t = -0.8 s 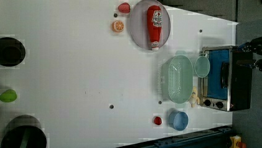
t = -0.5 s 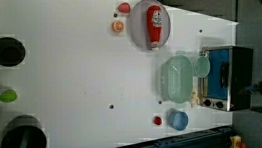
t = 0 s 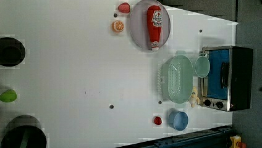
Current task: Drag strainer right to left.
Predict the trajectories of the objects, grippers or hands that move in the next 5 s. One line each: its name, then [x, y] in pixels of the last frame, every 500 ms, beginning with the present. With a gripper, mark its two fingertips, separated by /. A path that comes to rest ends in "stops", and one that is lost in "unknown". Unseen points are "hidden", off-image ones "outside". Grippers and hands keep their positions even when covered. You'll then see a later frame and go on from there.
green oval strainer: [177, 79] [177, 79] [177, 79] [176, 80] [173, 80] [167, 78] [158, 79] [145, 81] [134, 80] [122, 80] [106, 84]
black robot gripper: outside [198, 75]/[206, 93] [183, 71]/[187, 89] [169, 72]/[171, 89] [158, 76]/[160, 92] [156, 72]/[156, 91] [147, 73]/[146, 94] [131, 75]/[131, 95] [117, 73]/[118, 93] [106, 71]/[107, 93] [90, 76]/[92, 98]

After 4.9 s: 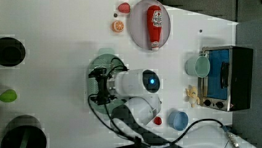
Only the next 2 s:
green oval strainer: [106, 84] [103, 85] [99, 85] stops
black robot gripper: [89, 76]/[90, 98] [93, 77]/[97, 98] [98, 78]/[103, 98] [162, 70]/[168, 90] [245, 59]/[251, 79]

